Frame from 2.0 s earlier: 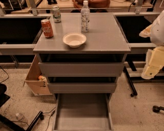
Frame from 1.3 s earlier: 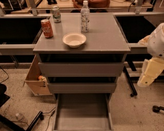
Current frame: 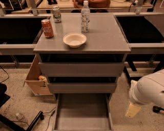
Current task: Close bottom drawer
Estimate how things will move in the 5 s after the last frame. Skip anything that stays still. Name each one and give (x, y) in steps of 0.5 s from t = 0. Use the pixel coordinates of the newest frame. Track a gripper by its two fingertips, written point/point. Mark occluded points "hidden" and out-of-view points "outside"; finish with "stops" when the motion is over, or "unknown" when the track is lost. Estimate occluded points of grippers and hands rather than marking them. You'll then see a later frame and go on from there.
robot gripper with yellow fingers: (132, 81)/(128, 116) (129, 86)/(125, 119) (127, 90)/(123, 122) (122, 98)/(119, 124) (118, 107)/(115, 122) (115, 117)/(114, 120) (116, 118)/(115, 121) (116, 125)/(115, 127) outside outside outside

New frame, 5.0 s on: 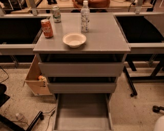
gray bottom drawer: (83, 114) (83, 111) (83, 110) (83, 109) (83, 107) (82, 104) (82, 102) (82, 99) (82, 98) (82, 97) (82, 96)
robot gripper with yellow fingers: outside (101, 130)/(101, 130) (101, 130)/(101, 130) (99, 129)/(99, 130) (98, 126)/(98, 128) (98, 121)/(98, 122) (99, 118)/(99, 119) (100, 115)/(100, 116) (100, 110)/(100, 112) (100, 109)/(100, 110) (101, 107)/(101, 109)

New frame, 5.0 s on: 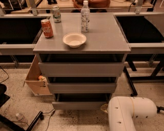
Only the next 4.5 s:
gray bottom drawer: (82, 96) (82, 96) (82, 95) (82, 95) (82, 95) (82, 93) stops
robot gripper with yellow fingers: (101, 107)/(101, 109) (101, 106)/(101, 108) (100, 106)/(100, 107) (100, 106)/(100, 107) (101, 105)/(100, 113) (102, 102)/(100, 116) (102, 101)/(100, 114) (105, 104)/(104, 113) (108, 107)/(108, 112) (110, 109)/(110, 111)

